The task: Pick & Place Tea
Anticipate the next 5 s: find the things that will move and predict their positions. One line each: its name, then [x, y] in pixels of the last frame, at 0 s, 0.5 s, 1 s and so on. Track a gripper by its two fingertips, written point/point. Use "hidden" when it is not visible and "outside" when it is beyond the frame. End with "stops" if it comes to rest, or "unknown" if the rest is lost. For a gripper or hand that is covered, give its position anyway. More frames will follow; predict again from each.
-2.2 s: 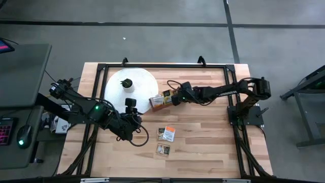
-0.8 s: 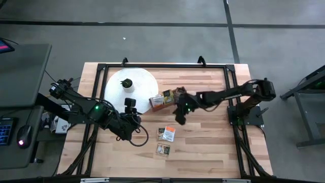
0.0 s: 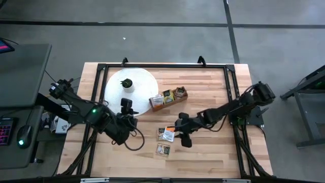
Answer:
robot's left gripper: [138, 112]/[138, 119] [135, 116]/[134, 122] stops
robot's right gripper: [174, 137]/[174, 132] [174, 139]/[174, 132] [173, 135]/[174, 128] [175, 141]/[175, 134] [172, 142]/[172, 135] [172, 147]/[172, 139] [172, 145]/[172, 139] [172, 141]/[172, 140] [169, 144]/[169, 140] [171, 133]/[173, 127] [171, 131]/[173, 125]

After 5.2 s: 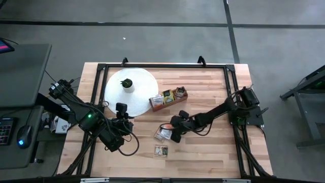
white and orange tea packet: [167, 132] [166, 129] [167, 114] [172, 93] [176, 87] [177, 86] [176, 86] [176, 87] [175, 89] [165, 95] [156, 100]
robot's left gripper: [134, 118]/[133, 124] [134, 118]/[133, 124] [136, 115]/[136, 121] [144, 103]/[146, 109] [164, 89]/[167, 96] [170, 85]/[171, 92] [170, 85]/[172, 92] [171, 89]/[171, 89] [169, 90]/[169, 90] [161, 94]/[161, 94] [153, 100]/[153, 100]
robot's right gripper: [172, 131]/[174, 126] [172, 128]/[173, 128] [170, 113]/[170, 113] [176, 94]/[176, 94] [179, 89]/[179, 89] [181, 88]/[181, 88] [181, 88]/[181, 88] [181, 88]/[181, 88] [177, 93]/[180, 89] [193, 85]/[200, 79] [202, 85]/[210, 79]

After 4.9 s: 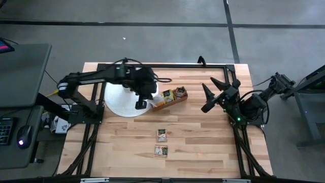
white and orange tea packet: [156, 100] [158, 101] [159, 102] [159, 102] [160, 103] [160, 103] [160, 103] [160, 103] [160, 105] [160, 106] [160, 109]
robot's left gripper: [152, 99]/[152, 99] [154, 102]/[154, 102] [154, 99]/[154, 99] [154, 101]/[154, 101] [155, 100]/[155, 100] [154, 99]/[154, 99] [155, 102]/[155, 102] [154, 100]/[154, 100] [156, 102]/[156, 102] [156, 100]/[156, 100] [155, 107]/[155, 107]

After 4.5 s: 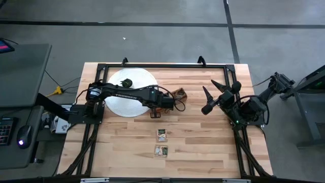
robot's left gripper: [156, 100]/[156, 100] [155, 107]/[155, 107] [157, 107]/[157, 107] [156, 106]/[156, 107] [157, 102]/[156, 108] [160, 98]/[160, 104] [166, 112]/[166, 112] [162, 113]/[162, 113] [163, 115]/[163, 115] [163, 115]/[163, 115] [161, 112]/[161, 112]
robot's right gripper: [203, 87]/[210, 81] [202, 87]/[210, 81] [202, 87]/[210, 81] [202, 87]/[210, 81] [202, 87]/[210, 81] [202, 87]/[210, 81] [203, 87]/[211, 81] [209, 88]/[216, 81] [219, 85]/[225, 78] stops

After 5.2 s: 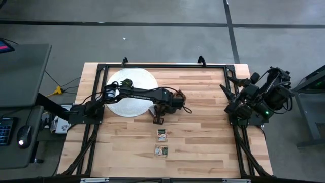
robot's left gripper: [159, 113]/[159, 113] [159, 108]/[159, 108] [161, 107]/[161, 107] [163, 109]/[163, 109] [162, 108]/[162, 108] [167, 103]/[166, 106] [164, 99]/[163, 103] [158, 89]/[157, 95] [138, 86]/[139, 92] [135, 97]/[136, 102] [134, 97]/[135, 103]
robot's right gripper: [220, 85]/[226, 78] [220, 85]/[226, 78] [220, 85]/[226, 78] [220, 85]/[226, 78] [219, 86]/[225, 78] [219, 86]/[225, 78] [220, 85]/[226, 78] [221, 84]/[227, 76] [219, 84]/[225, 76] [204, 81]/[212, 73] [168, 104]/[172, 94]

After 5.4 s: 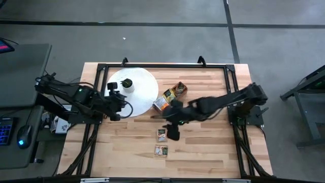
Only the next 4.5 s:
robot's right gripper: [163, 128]/[164, 120] [165, 136]/[166, 130] [163, 135]/[164, 127] [162, 137]/[164, 128] [164, 135]/[165, 130] [165, 132]/[166, 132] [166, 129]/[166, 129] [170, 119]/[170, 119] [183, 103]/[183, 103] [182, 87]/[182, 87]

